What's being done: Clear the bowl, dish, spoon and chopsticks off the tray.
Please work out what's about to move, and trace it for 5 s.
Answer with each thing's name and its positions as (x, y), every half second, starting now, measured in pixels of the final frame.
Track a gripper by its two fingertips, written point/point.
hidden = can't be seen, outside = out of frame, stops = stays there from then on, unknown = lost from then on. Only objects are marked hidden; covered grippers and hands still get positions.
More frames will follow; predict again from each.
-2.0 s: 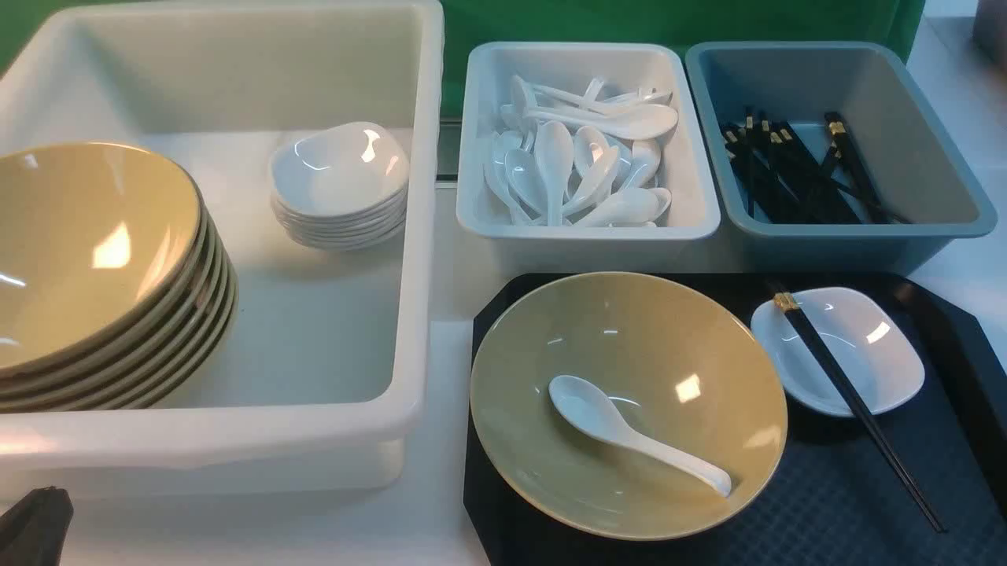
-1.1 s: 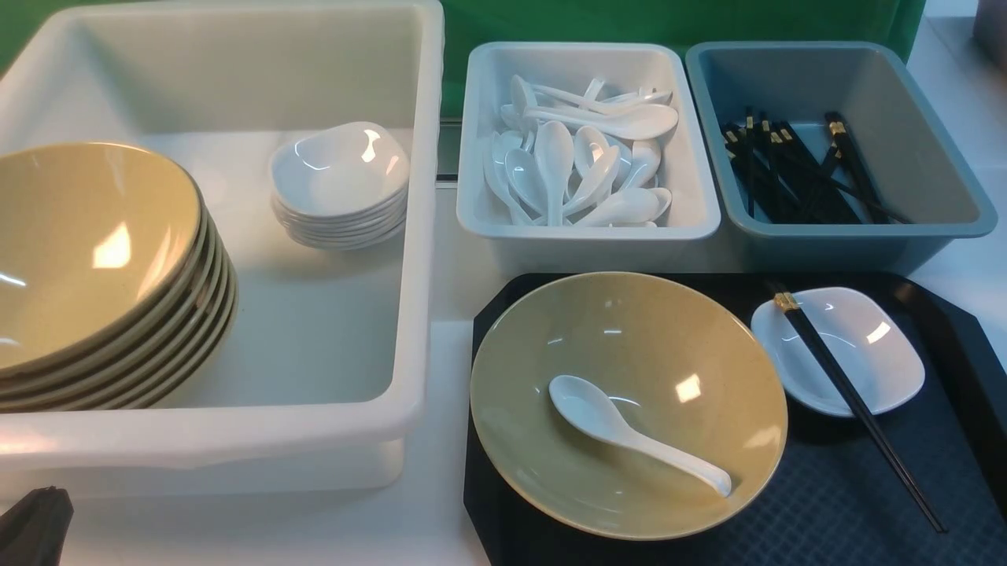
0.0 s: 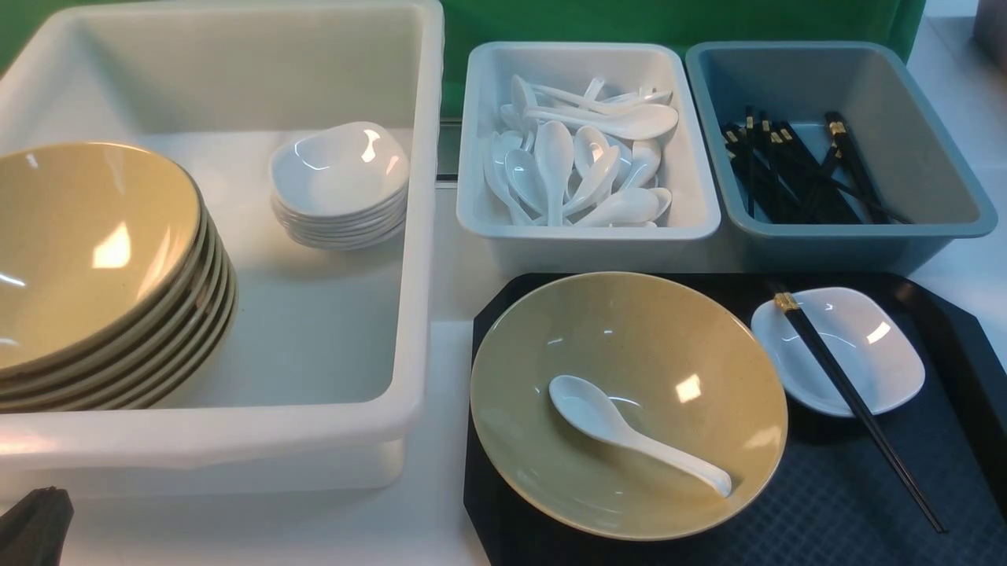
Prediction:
black chopsticks: (856, 404) (856, 404) (856, 404) (856, 404) (856, 404) (856, 404) (863, 406) (897, 323) (882, 167) (816, 128) (819, 152)
robot's left gripper: (53, 509)/(53, 509) (91, 462)/(91, 462) (61, 422)/(61, 422) (42, 283)/(42, 283) (341, 333)/(341, 333) (440, 379)/(440, 379) (436, 376)/(436, 376) (424, 417)/(424, 417) (544, 242)/(544, 242) (513, 305)/(513, 305) (286, 259)/(286, 259)
robot's right gripper: outside outside outside outside (936, 353)/(950, 346) (807, 348)/(859, 324) (802, 366)/(833, 352) (845, 344)/(862, 337) (858, 1)/outside (802, 87)/(841, 89) (764, 87)/(828, 63)

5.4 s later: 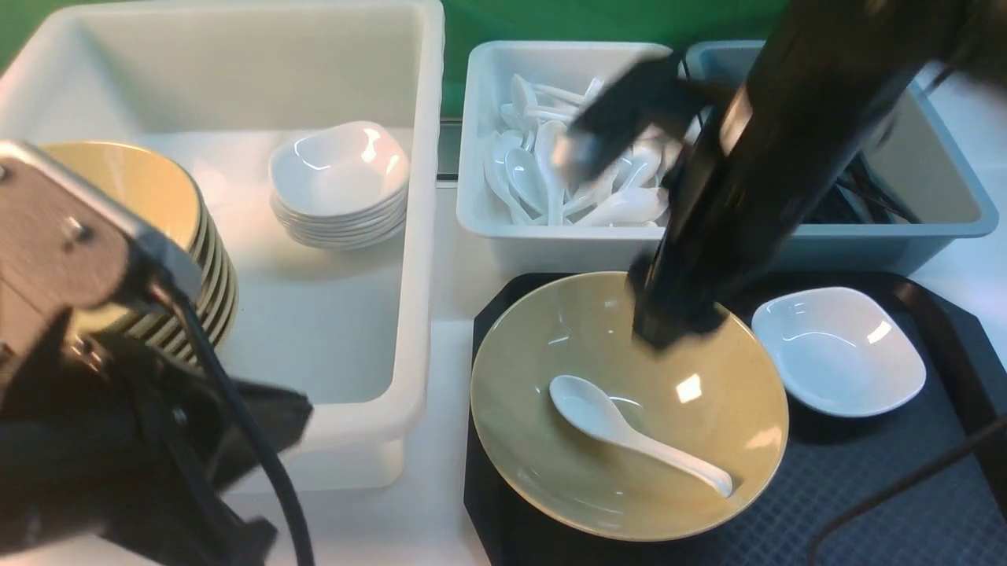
white soup spoon: (626, 431) (626, 431) (609, 399) hidden hidden hidden hidden (532, 187) stops
large tan bowl: (628, 406) (628, 406) (628, 406) (628, 406) (628, 406) (628, 406) (656, 406) (484, 211) (251, 135) (66, 225) (53, 242)
robot's left gripper: (293, 417)/(293, 417) (320, 428)/(320, 428) (312, 416)/(312, 416) (399, 443)/(399, 443) (481, 325)/(505, 341) (518, 252)/(571, 294) (552, 329)/(560, 335) (471, 92)/(474, 92) outside outside outside
robot's right gripper: (651, 341)/(698, 287) (617, 483)/(656, 431) (614, 431)/(625, 417) (564, 91)/(583, 81) (642, 104)/(709, 65) (841, 247)/(890, 209) (910, 305)/(956, 266) (820, 211)/(823, 206) (690, 185)/(692, 178) (689, 176)/(692, 170) (680, 183)/(683, 177)

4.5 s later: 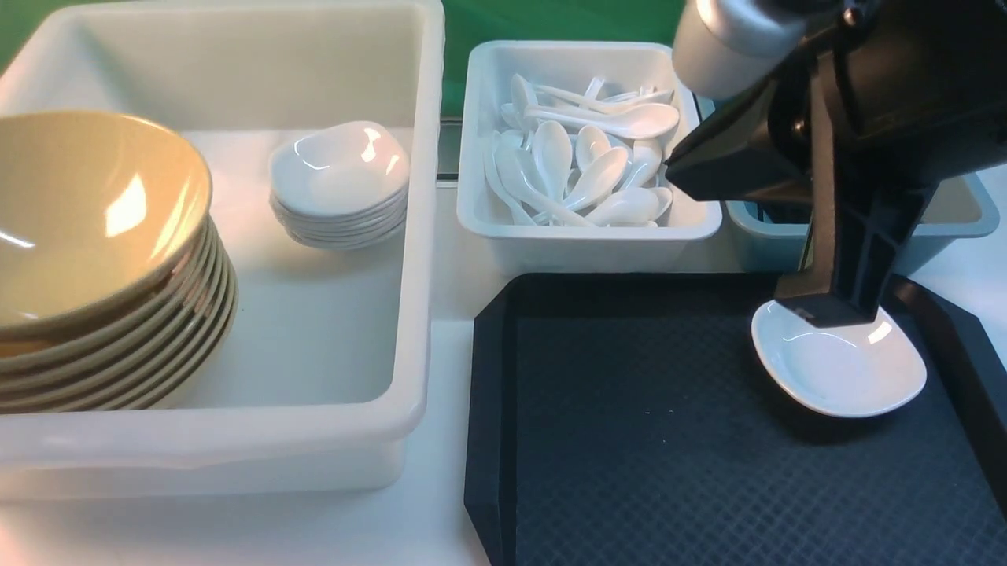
large tan bowl: (66, 225) (53, 242) stops
small white dish: (839, 352) (839, 352) (839, 352) (839, 352) (839, 352) (740, 236) (617, 91) (267, 66) (327, 145) (336, 160) (338, 164)
robot's left gripper: outside outside (120, 124)/(216, 115) (654, 270)/(729, 304) (753, 330)/(817, 354) (791, 332)/(797, 334) (549, 28)/(550, 29) (216, 43)/(217, 43) (285, 118)/(306, 121) (249, 47)/(322, 67) (163, 6)/(165, 7)
robot's right gripper: (689, 176)/(692, 170) (680, 183)/(683, 177) (768, 140)/(771, 134) outside outside outside (842, 250)/(846, 246) (604, 296)/(607, 290) (642, 275)/(646, 270) (652, 284)/(656, 278) (748, 287)/(752, 281)

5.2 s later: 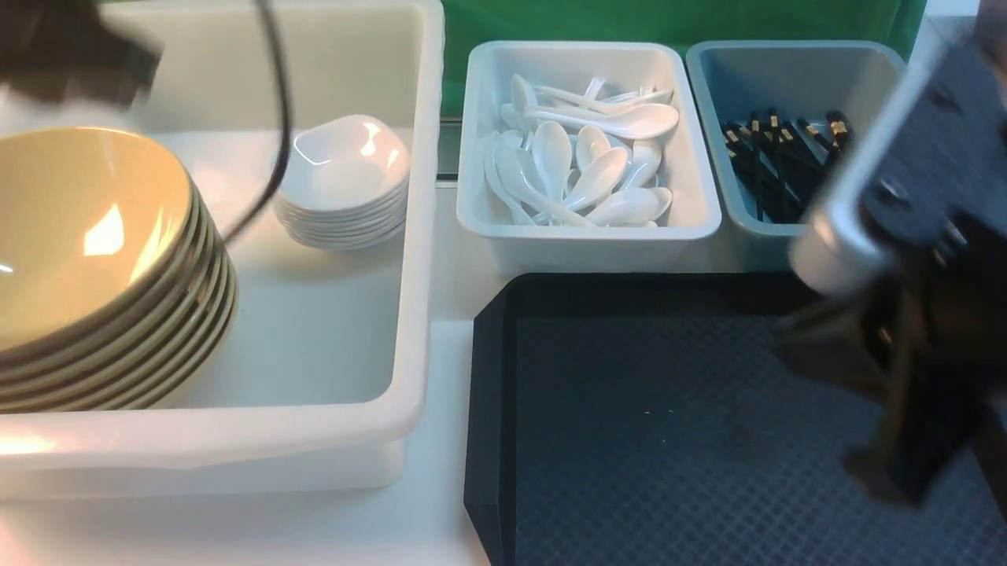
robot's left gripper: (119, 92)/(119, 92) outside outside outside outside outside outside outside outside (34, 500)/(34, 500) (43, 509)/(43, 509)
robot's right gripper: (787, 346)/(791, 339) (887, 382)/(892, 375) (891, 345)/(896, 337) (895, 371)/(900, 364) outside outside outside stops

